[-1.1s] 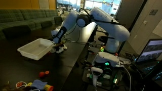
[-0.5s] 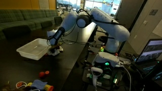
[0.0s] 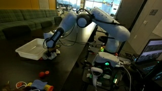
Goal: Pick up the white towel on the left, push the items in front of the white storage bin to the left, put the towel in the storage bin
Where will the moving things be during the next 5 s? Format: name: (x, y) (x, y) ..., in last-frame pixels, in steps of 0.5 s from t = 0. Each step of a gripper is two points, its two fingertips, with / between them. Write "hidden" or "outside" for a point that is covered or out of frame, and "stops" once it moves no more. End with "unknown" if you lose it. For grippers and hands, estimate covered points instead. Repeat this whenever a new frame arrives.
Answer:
white towel: (51, 55) (42, 64) (37, 67) (31, 70) (27, 71) (28, 55) (29, 44) (32, 40) (34, 44) (36, 48) (36, 49)
red disc: (41, 59) (30, 66) hidden hidden hidden hidden (29, 66) stops
red ball: (42, 75) (42, 75) (41, 78) (41, 81) (40, 83) stops
orange disc: (47, 73) (47, 73) (48, 75) (49, 77) (50, 79) stops
blue sponge: (39, 85) (39, 85) (38, 86) (36, 88) (35, 90) stops
gripper: (52, 55)/(52, 56) (46, 64)/(46, 64) (40, 76)/(40, 77) (36, 80)/(36, 80) (29, 64)/(28, 65) (27, 45)/(26, 46) (27, 32)/(26, 32) (31, 32)/(30, 32) (36, 33)/(31, 34) (42, 32)/(35, 34) (53, 33)/(47, 36)

